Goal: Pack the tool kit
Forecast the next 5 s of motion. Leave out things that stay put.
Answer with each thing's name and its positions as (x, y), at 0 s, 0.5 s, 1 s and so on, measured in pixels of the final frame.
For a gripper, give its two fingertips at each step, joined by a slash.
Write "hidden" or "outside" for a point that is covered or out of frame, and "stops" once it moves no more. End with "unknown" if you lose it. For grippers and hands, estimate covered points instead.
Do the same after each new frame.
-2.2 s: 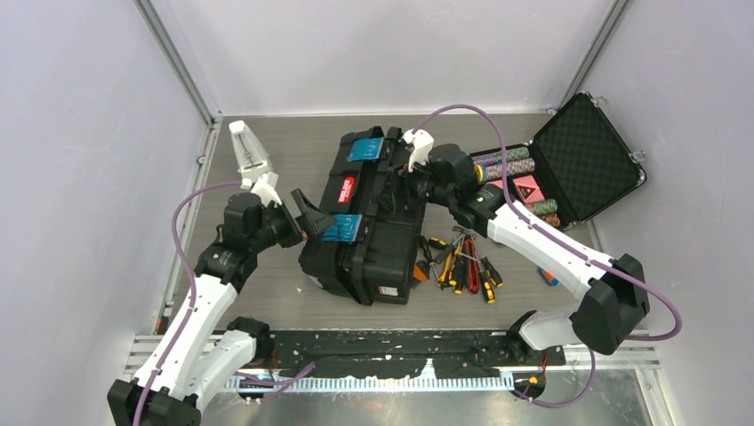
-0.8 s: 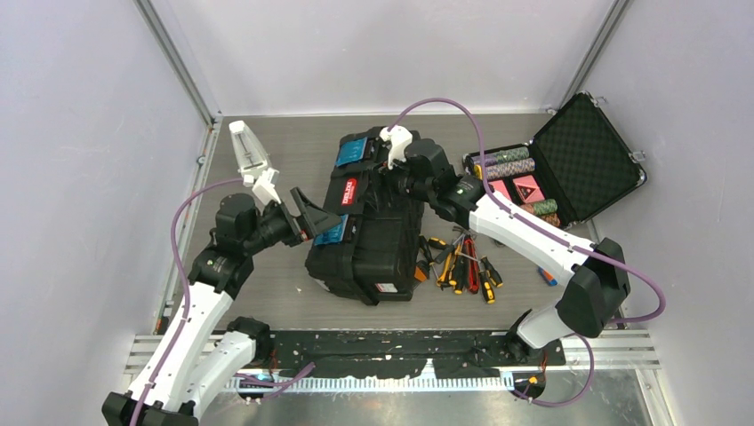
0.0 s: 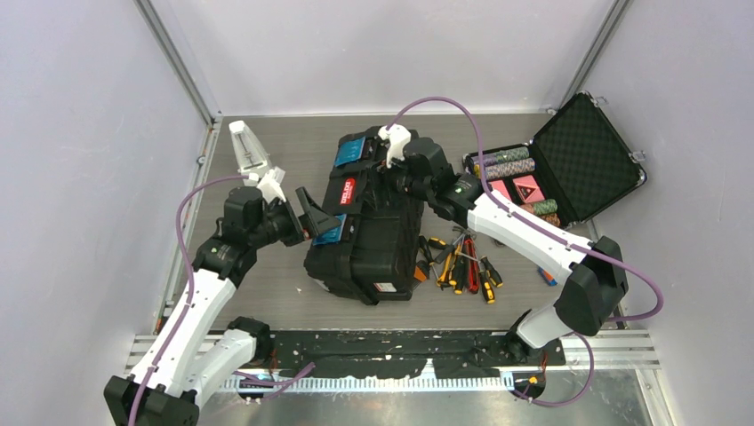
left gripper: (341, 221)/(300, 188) (346, 217)/(299, 185) (363, 226)/(317, 191) (341, 245)/(314, 208) (307, 266)/(305, 228) (307, 262)/(273, 209) (312, 261)/(274, 204) (315, 260)/(280, 205) (311, 256)/(289, 203) (337, 238)/(309, 198) (356, 233)/(325, 200)

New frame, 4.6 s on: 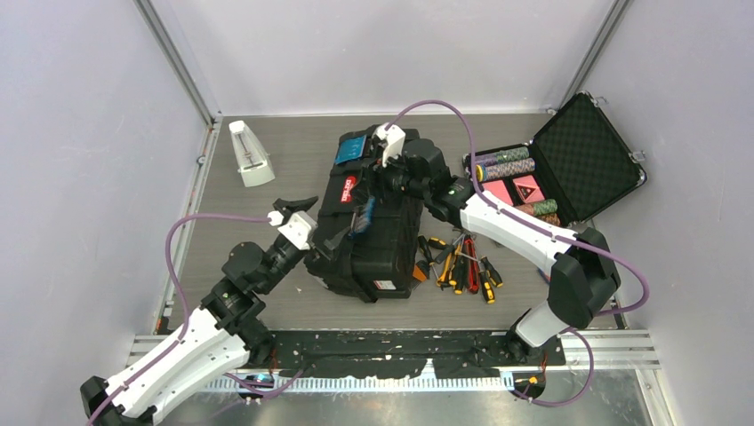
left gripper: (349, 232)/(317, 199) (359, 234)/(329, 200) (348, 205)/(321, 174) (337, 176)/(314, 147) (343, 160)/(318, 135) (339, 160)/(319, 136) (337, 166)/(321, 140) (336, 171)/(322, 145) (346, 169)/(319, 131) (355, 157)/(315, 122) (365, 156)/(331, 121)
right gripper: (365, 205)/(365, 172) (369, 202)/(369, 171) (380, 185)/(377, 151) (391, 168)/(385, 132) (387, 164)/(381, 130) (384, 162)/(378, 128) (385, 162)/(379, 128) (385, 162)/(380, 128) (383, 162)/(378, 128) (385, 162)/(380, 128) (396, 167)/(392, 133)

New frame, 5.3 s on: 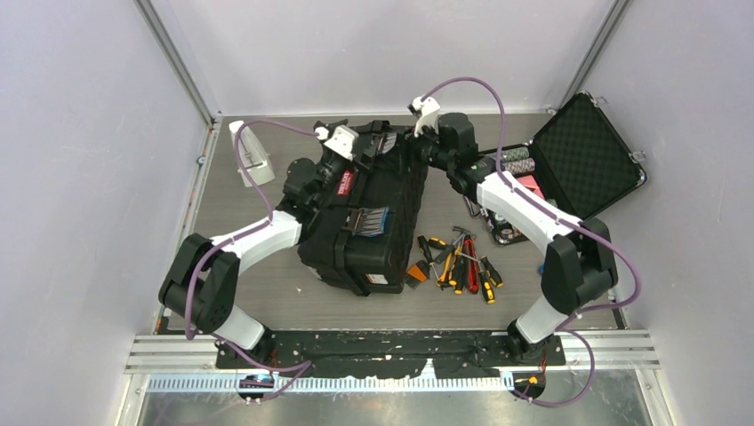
left gripper: (372, 158)/(345, 121) (357, 168)/(349, 135) (346, 186)/(344, 149) (347, 189)/(344, 148) (354, 184)/(352, 144) (357, 184)/(358, 147) (354, 183)/(357, 146) (350, 181)/(354, 145) (351, 182)/(357, 146) (360, 186)/(368, 152) (368, 190)/(379, 159)
right gripper: (405, 172)/(402, 138) (418, 178)/(417, 143) (409, 191)/(414, 154) (407, 197)/(418, 159) (414, 197)/(429, 158) (418, 196)/(435, 157) (421, 194)/(438, 156) stops

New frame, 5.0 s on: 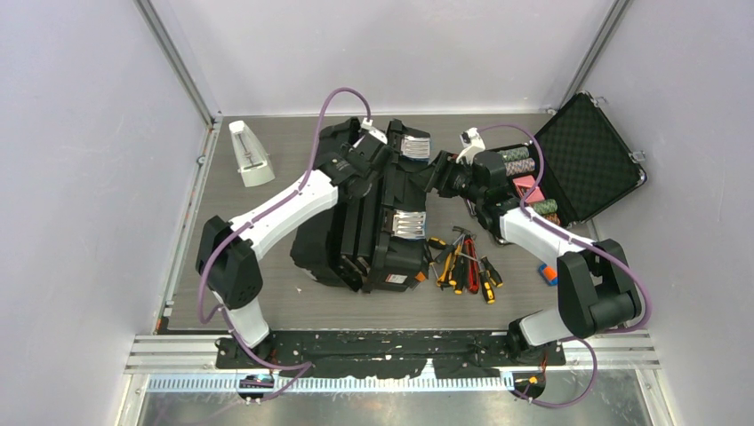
black toolbox with blue latches: (360, 206) (340, 209) (315, 214) (311, 215) (313, 215) (316, 215) (317, 217) (315, 220) (298, 220) (288, 218) (284, 217)
left gripper: (369, 191)/(379, 159) (330, 190)/(340, 156) (275, 191)/(282, 155) (255, 194)/(261, 159) (250, 196)/(254, 161) (239, 200)/(234, 166) (237, 189)/(220, 151) (238, 172)/(213, 131) (268, 185)/(240, 151) (277, 208)/(242, 192) (283, 232)/(246, 224)
right gripper: (424, 192)/(441, 154) (416, 199)/(434, 163) (402, 208)/(421, 175) (399, 210)/(414, 175) (400, 212)/(406, 175) (392, 209)/(407, 175) (388, 205)/(409, 174) (383, 205)/(410, 178) (368, 212)/(399, 190) (362, 211)/(397, 189) (392, 221)/(420, 193)

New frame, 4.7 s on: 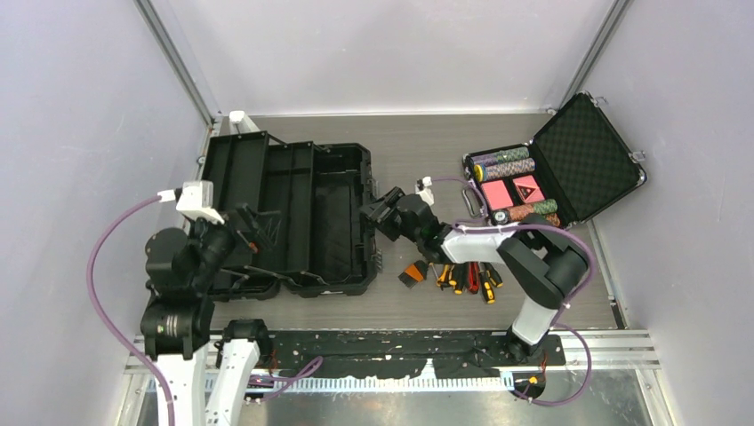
claw hammer with black handle: hidden hidden (450, 246) (448, 241) (446, 236) (442, 229) (434, 216) (428, 212) (412, 217) (288, 191) (233, 183)
left gripper: (279, 217)/(242, 207) (285, 241)/(249, 233) (293, 257)/(256, 249) (304, 245)/(264, 235) (315, 233)/(272, 220) (337, 220)/(293, 202) (399, 203)/(361, 174) (438, 192)/(402, 159) (421, 200)/(399, 174) (292, 182)/(283, 154) (244, 156)/(237, 143)
right gripper: (360, 211)/(397, 188) (411, 227)/(434, 196) (448, 240)/(461, 204) (444, 240)/(457, 211) (440, 239)/(454, 217) (435, 237)/(449, 226) (427, 228)/(440, 240) (420, 226)/(434, 247) (415, 231)/(429, 256) (414, 237)/(430, 261) (416, 239)/(432, 262)

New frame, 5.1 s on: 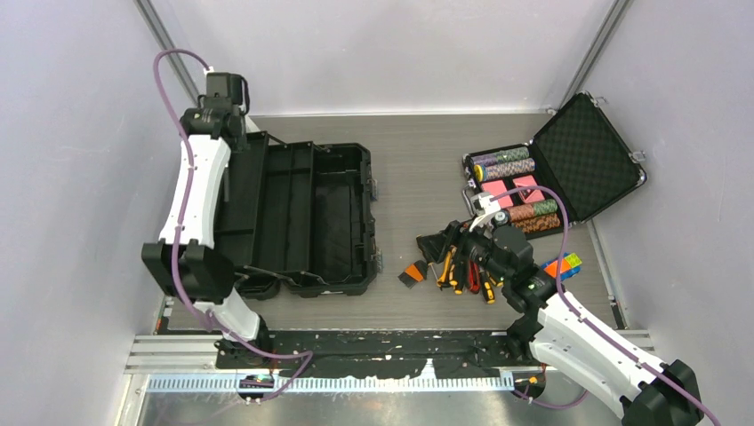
claw hammer with black handle: (227, 182) (236, 180) (236, 180) (241, 181) stops
left gripper: (240, 149)/(233, 141) (258, 158)/(245, 153) (267, 157)/(244, 154) (270, 158)/(245, 158) (279, 178)/(253, 154) (286, 238)/(260, 215) (305, 230)/(271, 218) (357, 240)/(340, 224) (416, 261)/(429, 234) (428, 274)/(452, 249) (426, 278)/(451, 252)
right gripper: (417, 239)/(432, 262) (422, 240)/(436, 262) (422, 240)/(436, 262) (424, 241)/(438, 262) (435, 240)/(452, 223) (447, 266)/(446, 229) (427, 269)/(421, 230) (449, 257)/(453, 219) (504, 249)/(528, 224) (550, 255)/(569, 228) (548, 254)/(569, 228)

